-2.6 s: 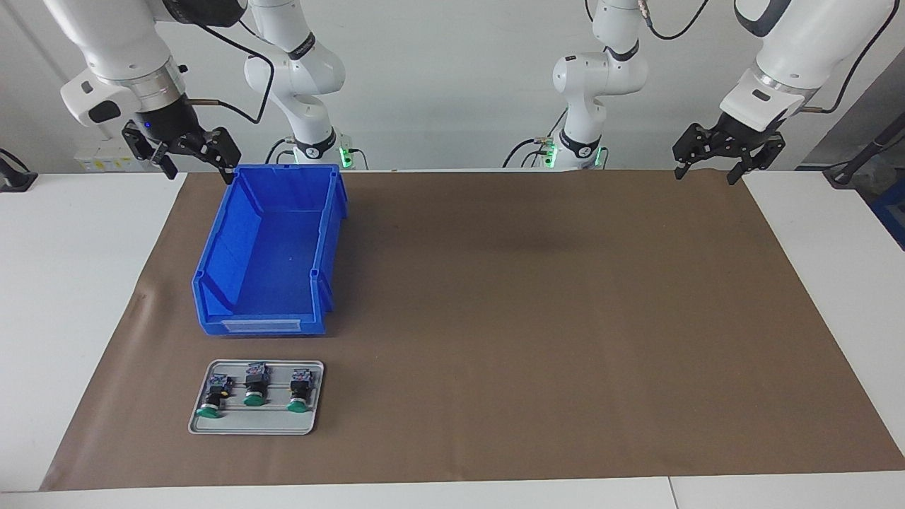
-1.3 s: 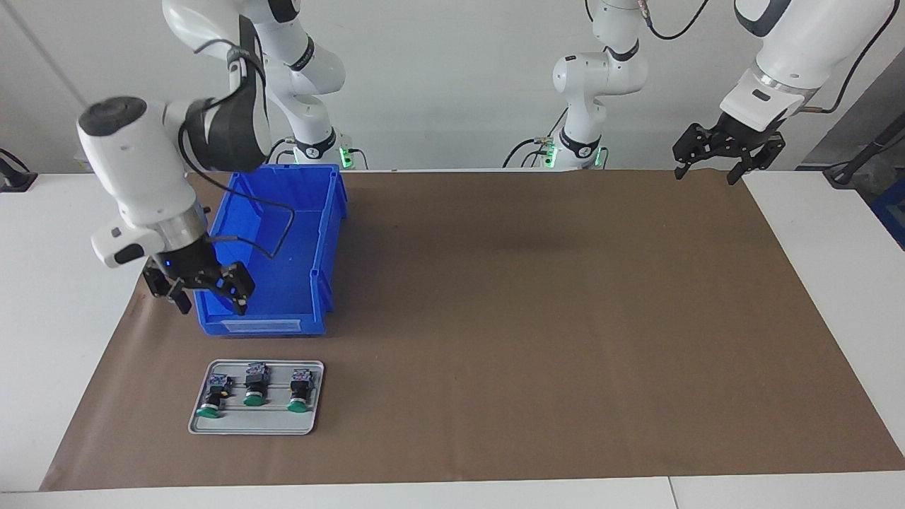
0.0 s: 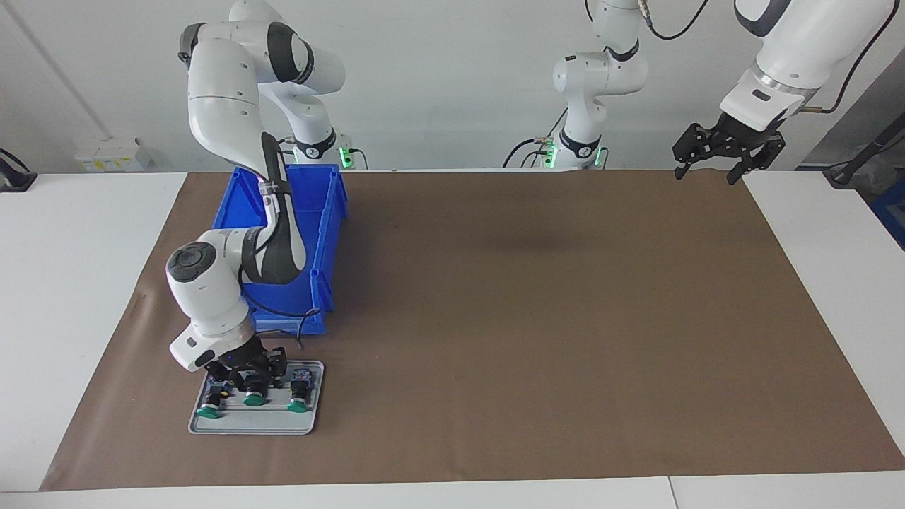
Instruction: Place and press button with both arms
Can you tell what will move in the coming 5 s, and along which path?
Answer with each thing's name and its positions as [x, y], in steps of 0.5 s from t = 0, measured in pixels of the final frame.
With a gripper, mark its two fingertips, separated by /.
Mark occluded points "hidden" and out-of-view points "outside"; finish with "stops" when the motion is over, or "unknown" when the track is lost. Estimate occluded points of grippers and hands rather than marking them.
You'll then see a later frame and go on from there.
green-capped push button: [256, 383] [307, 357] [357, 331] [408, 304] [502, 285] [513, 287] stops
robot's left gripper: [682, 174]/[731, 179] [682, 174]/[731, 179] [682, 174]/[731, 179] [682, 174]/[731, 179] [682, 174]/[731, 179] [682, 174]/[731, 179] [682, 174]/[731, 179] [682, 174]/[731, 179] [682, 174]/[731, 179] [657, 179]/[708, 186] [612, 195]/[661, 212]
robot's right gripper: [241, 388]/[276, 384] [243, 390]/[263, 389] [243, 358]/[259, 366] [404, 299]/[412, 314] [506, 279]/[510, 291] [517, 283]/[520, 294] [512, 278]/[519, 297] [494, 273]/[512, 296] [362, 276]/[390, 300] [207, 232]/[251, 244] [160, 170]/[211, 177]

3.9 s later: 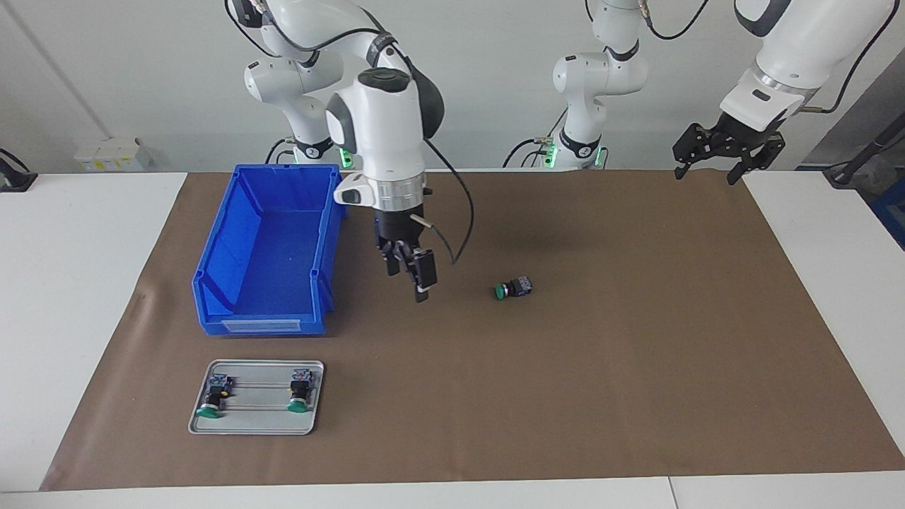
robot's left gripper: [682, 174]/[731, 179] [666, 175]/[716, 181] [624, 190]/[674, 205] [563, 226]/[603, 249] [533, 269]/[561, 298] [504, 288]/[523, 317] [492, 279]/[507, 308] [494, 277]/[513, 300] [491, 281]/[517, 296] [496, 289]/[524, 293] [496, 292]/[520, 294]
robot's right gripper: [394, 275]/[420, 299] [228, 246]/[269, 260] [158, 168]/[209, 176] [178, 178]/[227, 185] stops

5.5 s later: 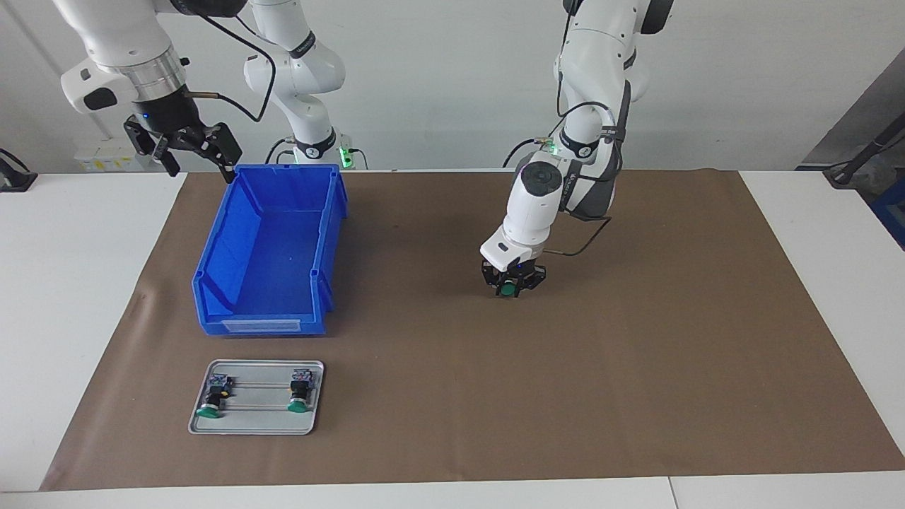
green-capped push button: [509, 286] [524, 288] [554, 292] [573, 294] [580, 296] [566, 297] [551, 294] [538, 288] [527, 282] [523, 278] [522, 276]
robot's left gripper: [498, 293]/[514, 295] [512, 293]/[527, 301] [542, 293]/[551, 306] [562, 295]/[568, 309] [574, 297]/[579, 311] [553, 296]/[557, 311] [529, 289]/[534, 304] [507, 283]/[513, 298] [517, 275]/[522, 290] stops

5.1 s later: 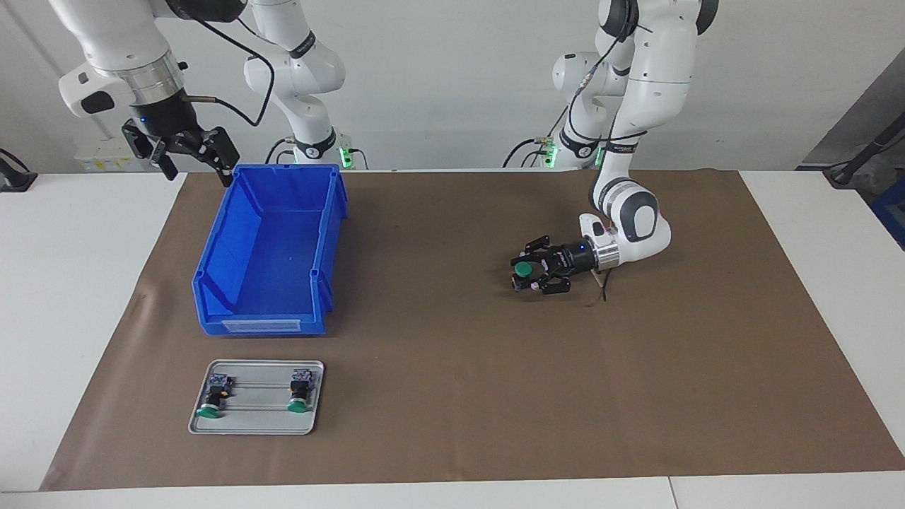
robot's left gripper: [513, 266]/[522, 286] [512, 258]/[524, 289] [529, 255]/[541, 288] [561, 260]/[576, 294] [580, 263]/[595, 300] [592, 260]/[616, 296] [562, 244]/[591, 275] [531, 238]/[565, 263] [525, 247]/[540, 253] [529, 251]/[530, 251] [526, 268]/[527, 268]

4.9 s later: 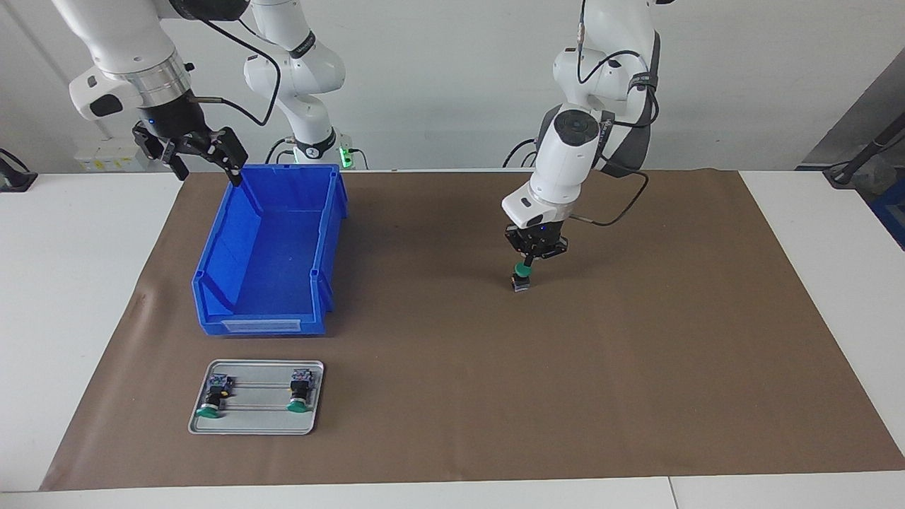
green-capped push button: [522, 276] [522, 276] [522, 276] [522, 276] [522, 276] [522, 276] [522, 276] [522, 276] [513, 273] [488, 265] [462, 258]
robot's left gripper: [528, 263]/[528, 263] [525, 276]/[525, 276] [525, 271]/[525, 271] [550, 253]/[574, 257] [629, 244]/[673, 248] [669, 202]/[720, 207] [674, 192]/[726, 197] [672, 178]/[722, 182] [671, 177]/[720, 181] [676, 182]/[726, 186] [679, 185]/[729, 188]
robot's right gripper: [186, 177]/[236, 183] [186, 177]/[236, 183] [186, 177]/[236, 183] [195, 178]/[246, 183] [293, 211]/[343, 215] [448, 248]/[487, 261] [504, 263]/[533, 282] [512, 268]/[540, 287] [515, 275]/[533, 287] [518, 278]/[528, 285] [460, 260]/[474, 266]

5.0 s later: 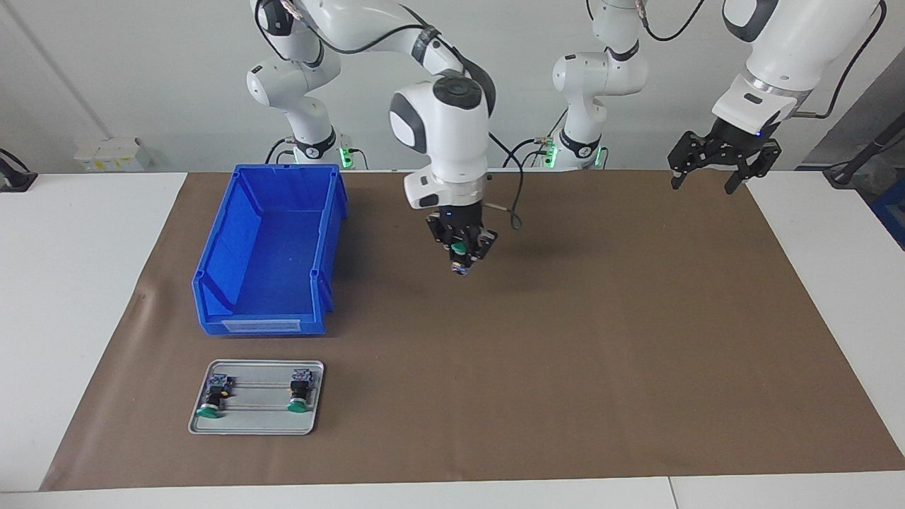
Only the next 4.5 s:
green-capped push button: [461, 257] [288, 241] [257, 268] [272, 281] [276, 283] stops
robot's right gripper: [455, 259]/[469, 265] [282, 243]/[299, 245] [256, 271]/[271, 272] [269, 284]/[283, 285] [270, 289]/[290, 290] [243, 272]/[284, 274] [187, 198]/[237, 201] [172, 179]/[224, 184] stops

